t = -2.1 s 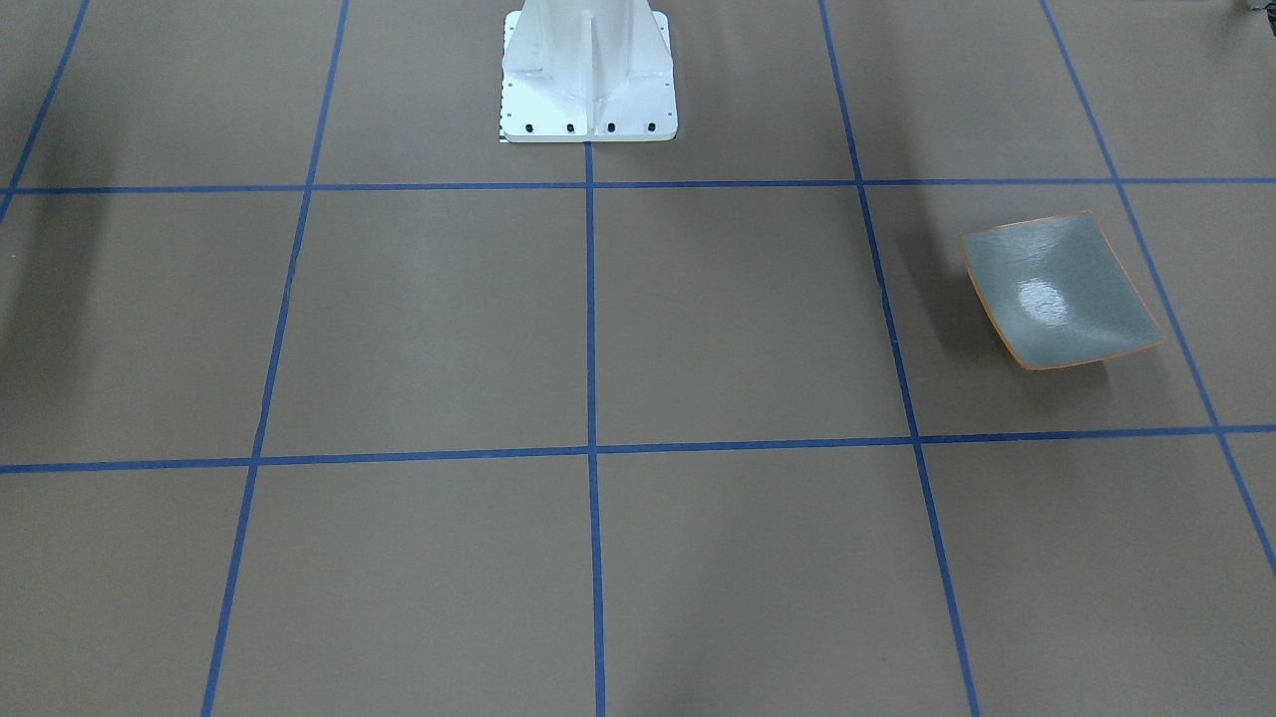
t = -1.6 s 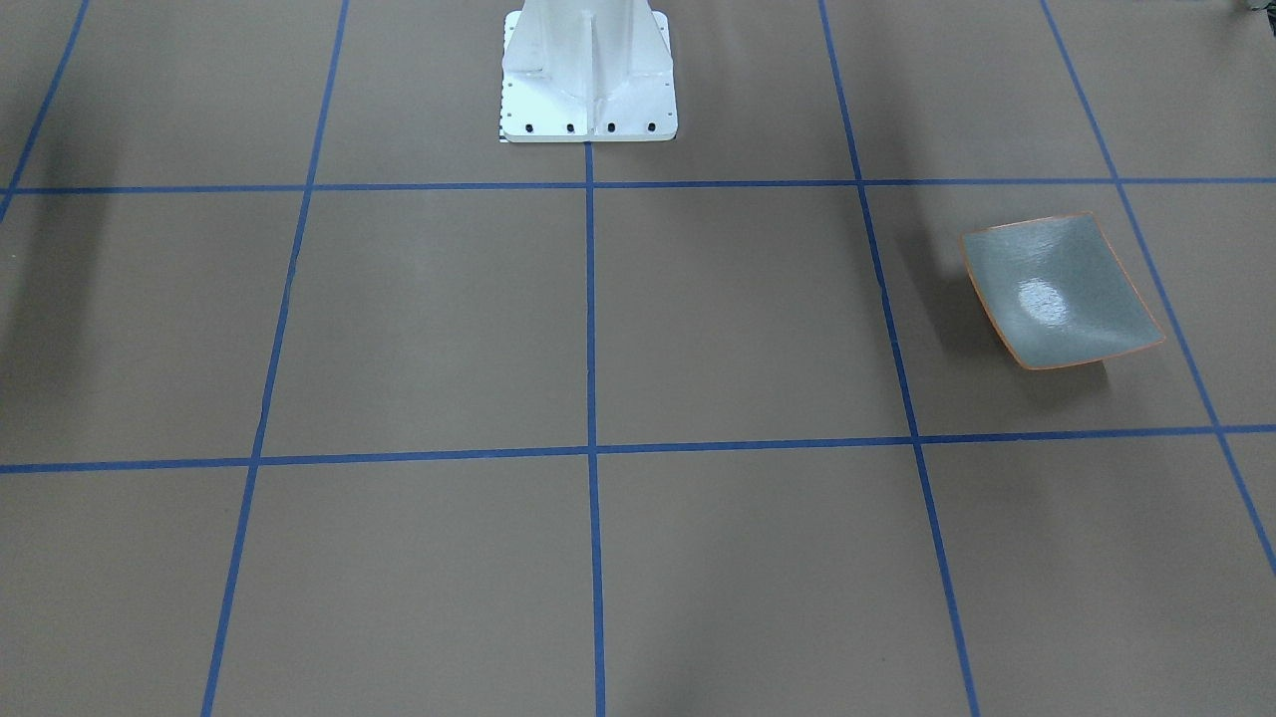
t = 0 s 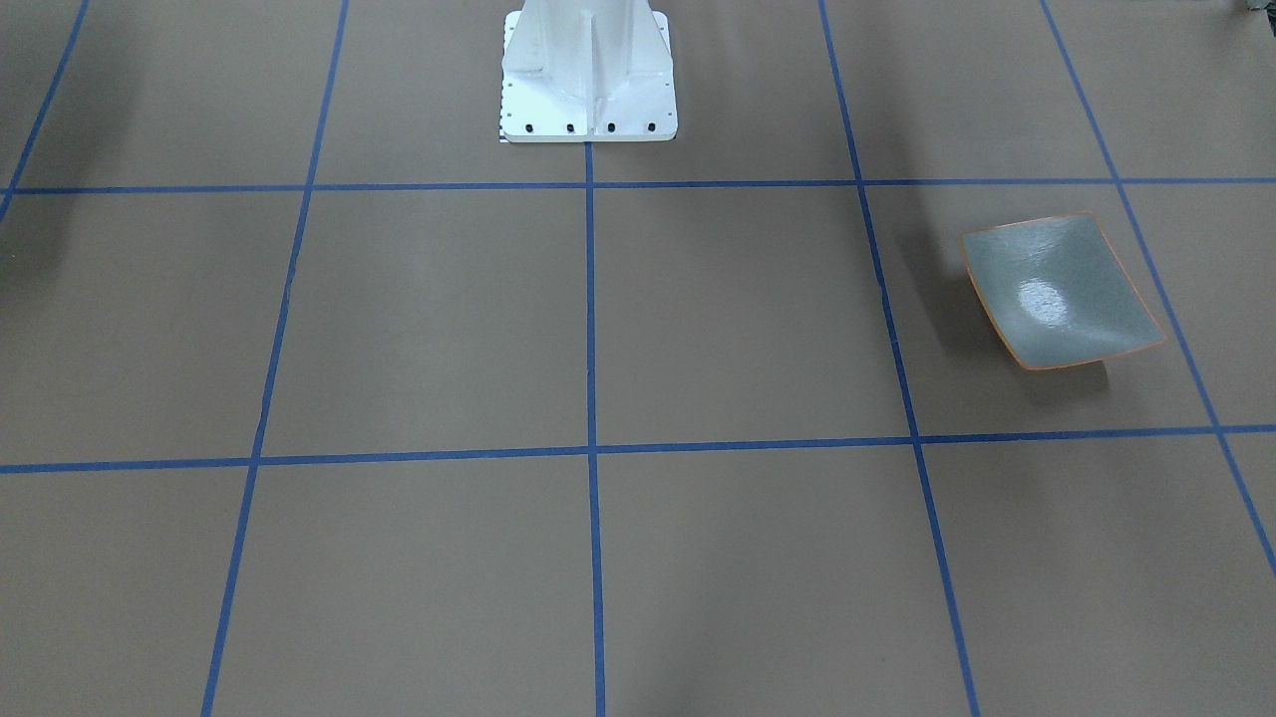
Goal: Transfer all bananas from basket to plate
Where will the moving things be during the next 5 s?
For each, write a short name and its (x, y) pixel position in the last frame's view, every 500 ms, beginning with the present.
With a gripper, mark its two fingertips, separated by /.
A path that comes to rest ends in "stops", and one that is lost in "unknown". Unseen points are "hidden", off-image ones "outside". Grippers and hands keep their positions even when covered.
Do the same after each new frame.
robot's left gripper: outside outside outside outside outside outside outside outside outside outside/(1259, 191) (1211, 228)/(1134, 159)
robot's right gripper: outside outside outside outside outside outside outside outside outside outside (17, 323)/outside

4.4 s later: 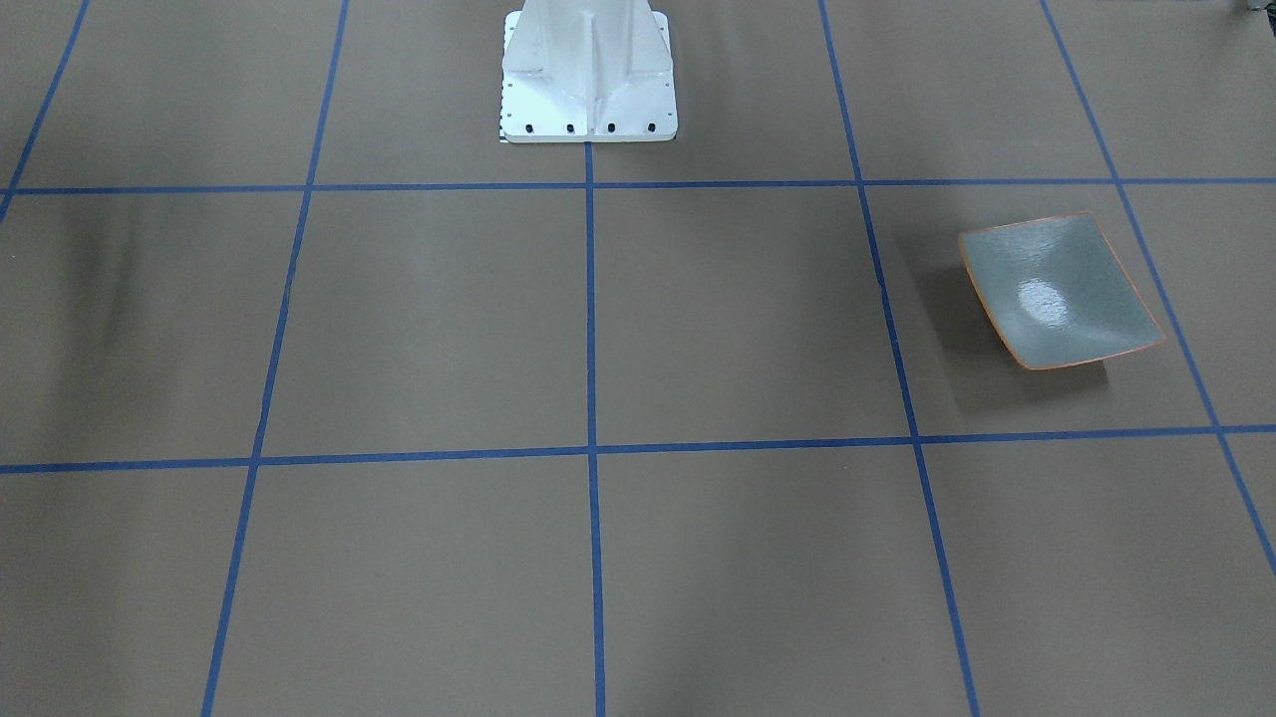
slender yellow banana: hidden (6, 354) (82, 326) (189, 294) (319, 260) (449, 227) (514, 204) (533, 192) (542, 187) (551, 181) (553, 176)
robot's left gripper: outside (1248, 235)/(1169, 169) (1060, 239)/(983, 165) (883, 244)/(806, 173) (758, 226)/(682, 157) (674, 226)/(597, 162) (619, 223)/(543, 165) (603, 219)/(528, 164) (590, 213)/(522, 162) (584, 210)/(521, 163) (579, 209)/(522, 166)
robot's right gripper: outside outside (106, 310)/(63, 328) (239, 264)/(196, 278) (390, 230)/(351, 241) (473, 208)/(436, 219) (515, 190)/(479, 200) (532, 177)/(496, 189) (545, 168)/(510, 180) stops

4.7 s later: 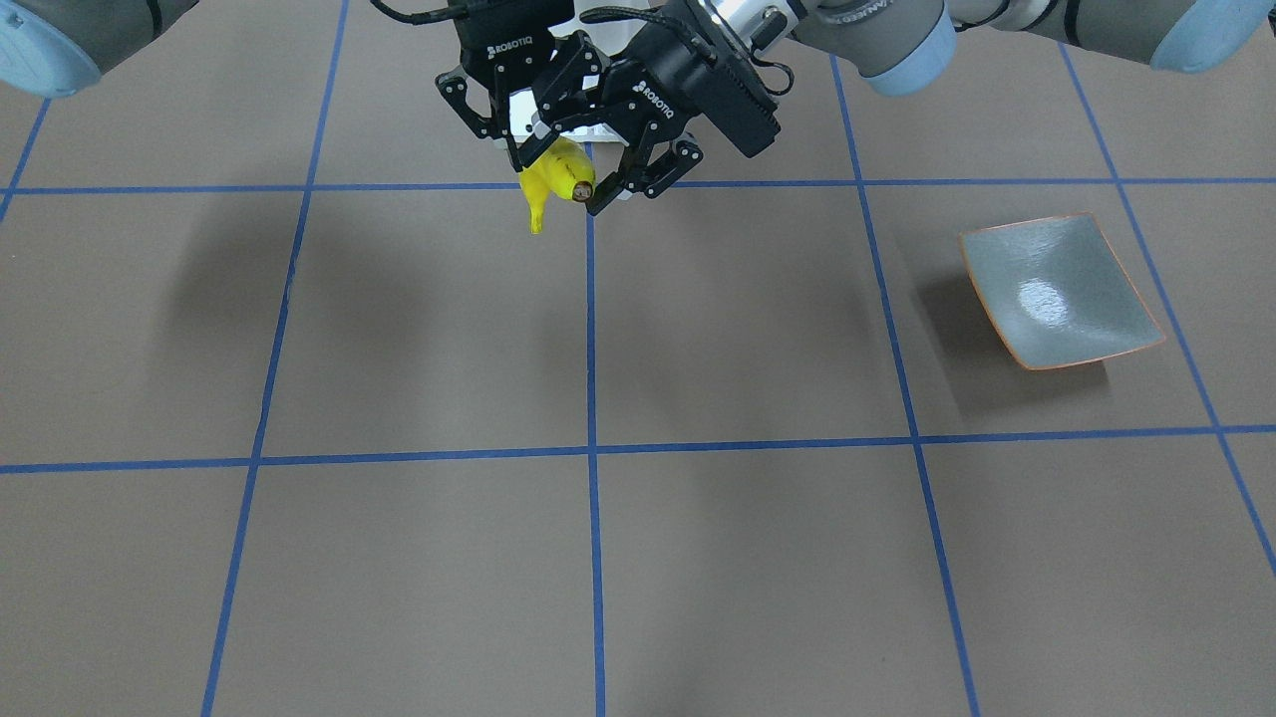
slender yellow banana: (554, 179) (553, 175) (552, 170) (555, 171) (558, 174) (599, 171) (698, 171) (834, 185) (969, 200) (1075, 217) (1092, 243)
robot's left gripper: (583, 210)/(521, 163) (575, 207)/(525, 170) (565, 201)/(530, 175) (565, 200)/(531, 174) (572, 205)/(538, 180) (614, 209)/(581, 186) (712, 195)/(684, 174) (881, 198)/(854, 181) (1014, 213)/(983, 200) (1110, 241)/(1075, 232) (1120, 268)/(1086, 262)
robot's right gripper: (551, 165)/(516, 177) (551, 161)/(516, 174) (551, 155)/(515, 168) (557, 145)/(502, 165) (554, 125)/(470, 157) (444, 174)/(349, 206) (267, 260)/(159, 294) (20, 330)/outside outside outside outside

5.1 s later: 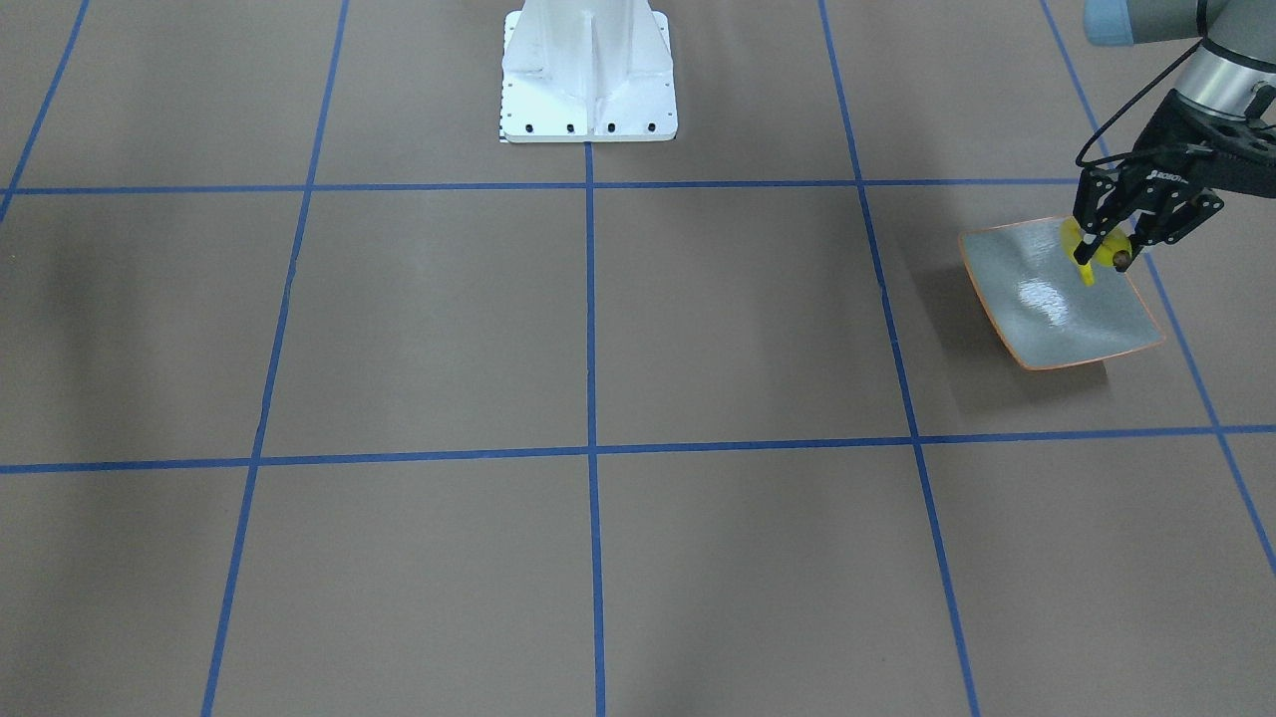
slender yellow banana: (1095, 247) (1066, 282) (1048, 305) (1053, 298) stops
robot's left gripper: (1116, 269)/(1082, 262) (1097, 271)/(1061, 264) (1112, 281)/(1067, 274) (1105, 276)/(1032, 257) (1088, 278)/(1012, 255) stops

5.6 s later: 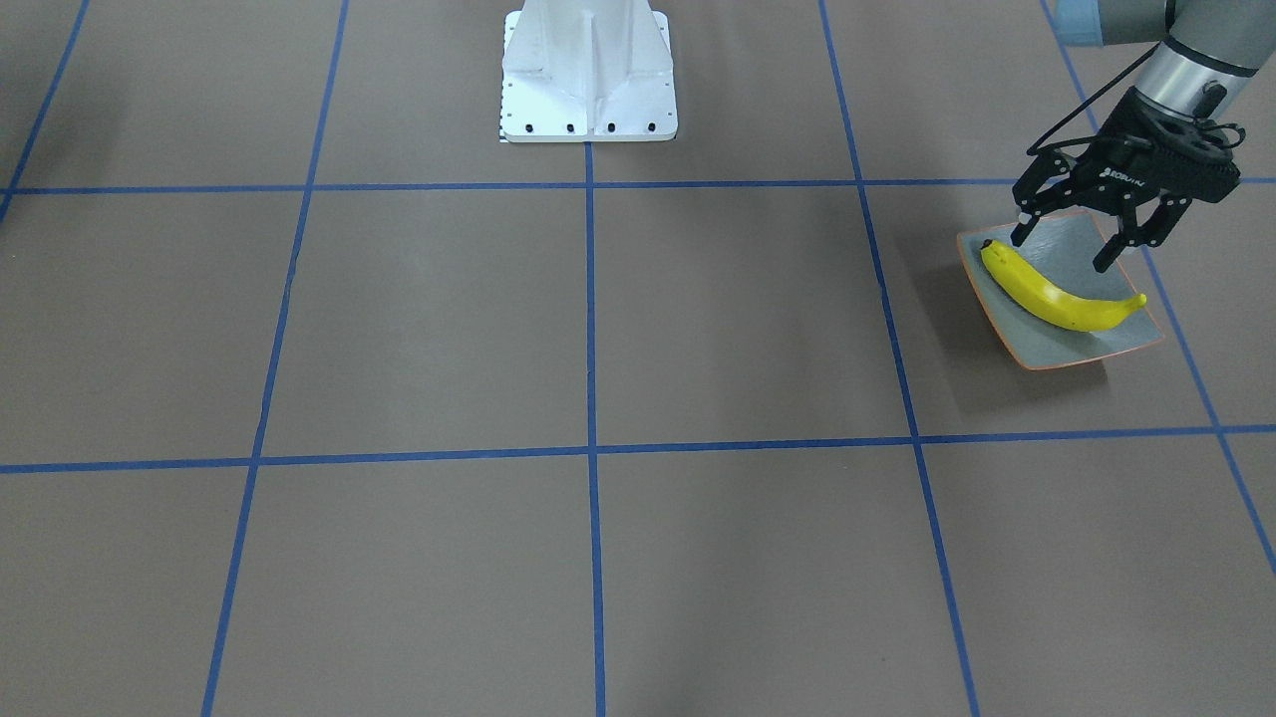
thick yellow banana: hidden hidden hidden hidden hidden hidden hidden hidden (96, 302) (280, 258) (447, 217)
robot's left gripper: (1093, 269)/(1016, 246) (1093, 269)/(1016, 245) (1093, 270)/(1016, 246) (1092, 270)/(1015, 246) (1091, 269)/(1015, 245) (1075, 271)/(999, 246) (1034, 281)/(959, 253) (913, 273)/(839, 231) (763, 232)/(690, 175) (694, 203)/(622, 133) (632, 195)/(566, 119)
robot's right gripper: outside outside outside outside outside outside outside (19, 327)/outside (234, 282)/(192, 279) (390, 254)/(352, 243) (483, 227)/(445, 216)

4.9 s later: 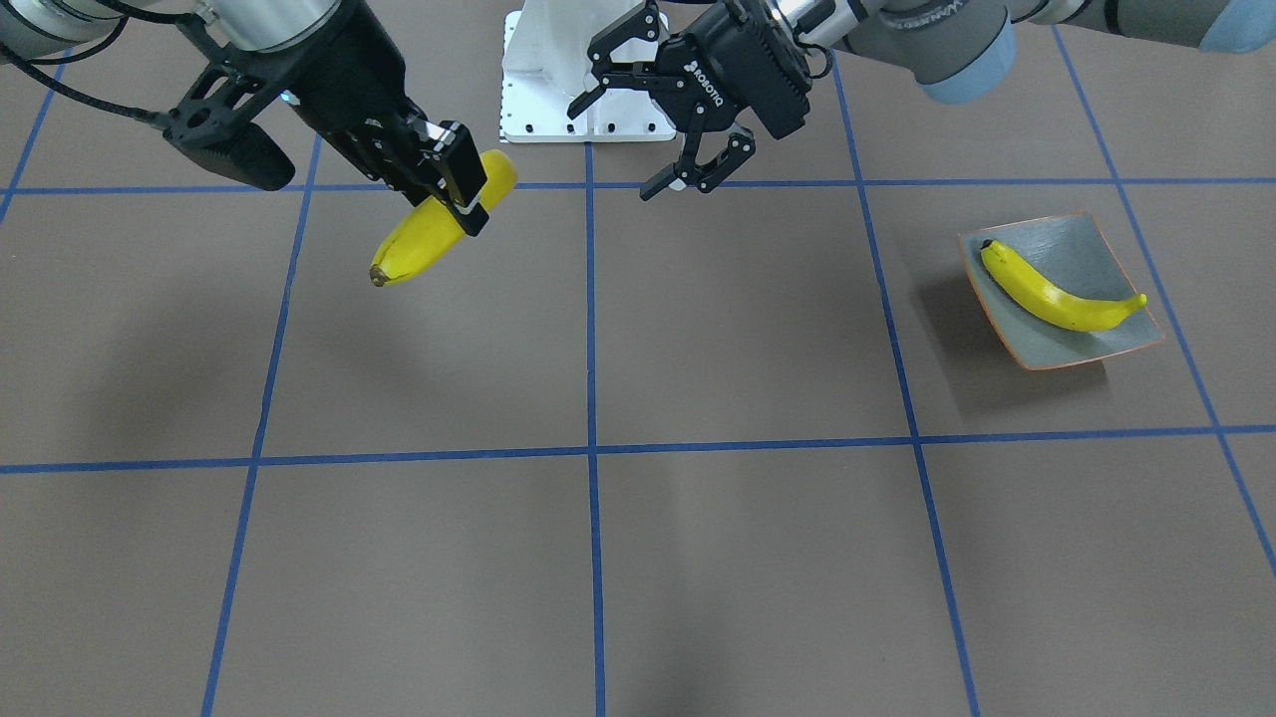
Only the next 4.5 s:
thick yellow banana: (443, 219) (478, 204) (513, 189) (530, 182) (542, 177) (580, 182) (618, 186) (724, 201) (848, 218) (972, 236)
robot's left gripper: (637, 193)/(569, 117) (609, 192)/(545, 113) (599, 179)/(536, 98) (578, 167)/(536, 112) (570, 161)/(540, 122) (576, 165)/(546, 127) (647, 174)/(619, 141) (762, 175)/(737, 152) (881, 204)/(863, 200) (981, 218)/(969, 225)
robot's right gripper: (474, 231)/(436, 220) (533, 202)/(494, 192) (551, 196)/(512, 187) (561, 184)/(521, 175) (576, 173)/(518, 167) (553, 158)/(465, 158) (419, 250)/(330, 246) (224, 341)/(125, 337) (12, 354)/outside outside

